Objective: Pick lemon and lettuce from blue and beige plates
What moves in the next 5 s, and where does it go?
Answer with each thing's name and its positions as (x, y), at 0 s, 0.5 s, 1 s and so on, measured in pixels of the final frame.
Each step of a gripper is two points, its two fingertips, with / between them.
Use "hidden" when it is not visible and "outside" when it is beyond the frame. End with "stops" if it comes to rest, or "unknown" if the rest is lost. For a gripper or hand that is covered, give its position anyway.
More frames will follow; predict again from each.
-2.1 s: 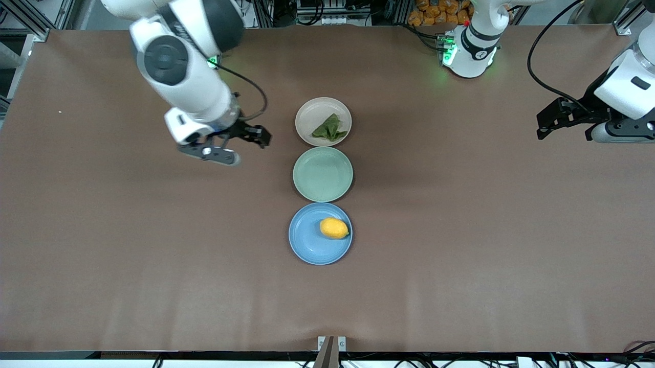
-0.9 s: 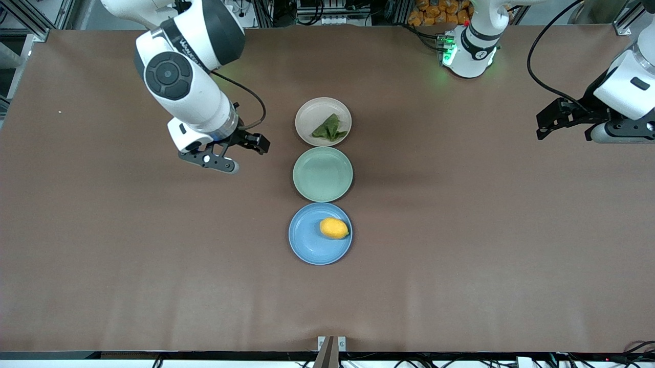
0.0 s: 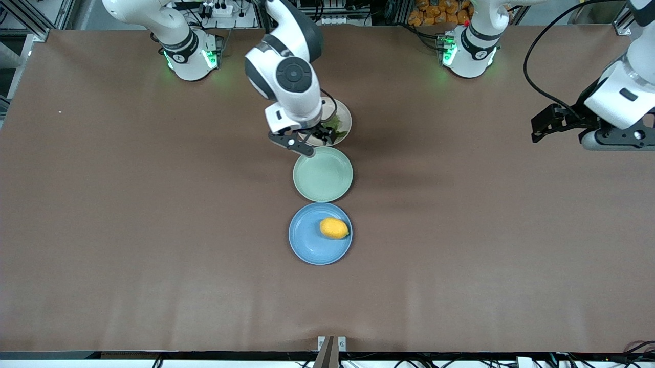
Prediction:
green lettuce leaf: (329, 129) (329, 129) (329, 129) (329, 129) (329, 128) (328, 126) (325, 128) (315, 139) (271, 168) (238, 181) (210, 188)
robot's left gripper: (534, 140)/(577, 140) (497, 150)/(537, 154) (476, 164)/(514, 168) (444, 177)/(479, 179) (415, 191)/(449, 190) (383, 209)/(412, 203) (359, 221)/(385, 212) (335, 228)/(356, 218) (325, 231)/(341, 222) (323, 231)/(336, 224) (323, 233)/(337, 225)
robot's right gripper: (298, 130)/(325, 142) (313, 123)/(337, 133) (315, 126)/(338, 135) (314, 127)/(337, 136) (316, 126)/(336, 133) (326, 130)/(328, 131) (328, 132)/(329, 133) (314, 145)/(315, 145) (273, 171)/(274, 171) (219, 190)/(220, 190) (166, 196)/(167, 196)

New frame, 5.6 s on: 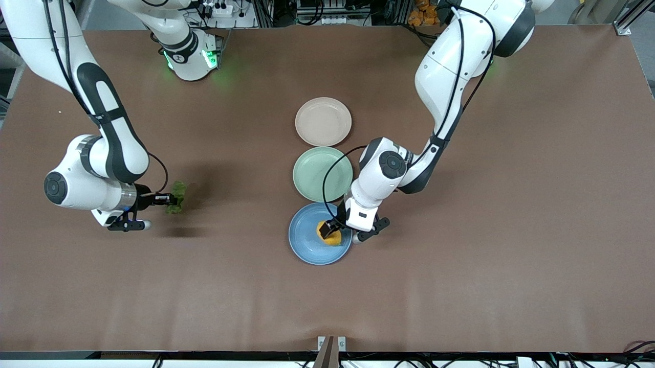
yellow lemon: (330, 233) (330, 233) (329, 233) (329, 236) (347, 242) (402, 239) (453, 229) (466, 222) stops
robot's left gripper: (323, 237)/(339, 227) (323, 238)/(336, 229) (322, 238)/(336, 230) (321, 238)/(335, 230) (331, 247)/(345, 238) (393, 247)/(411, 241) (458, 229)/(477, 231) (455, 223)/(474, 226) (454, 227)/(480, 230) (477, 230)/(509, 234) (501, 203)/(540, 208)
robot's right gripper: (169, 202)/(175, 201) (160, 198)/(182, 198) (133, 189)/(158, 190) (95, 173)/(127, 175) (57, 164)/(92, 167) (44, 158)/(81, 161) (65, 144)/(103, 148) (65, 145)/(103, 149) (69, 145)/(108, 148) stops

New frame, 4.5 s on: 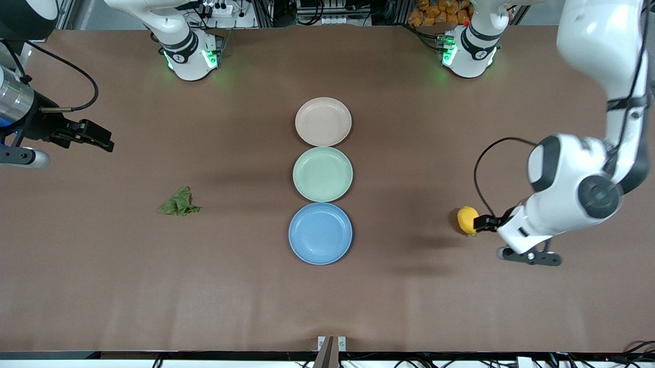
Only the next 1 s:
robot's left gripper: (479, 229)/(512, 233) (503, 201)/(542, 206) (522, 157)/(566, 158)

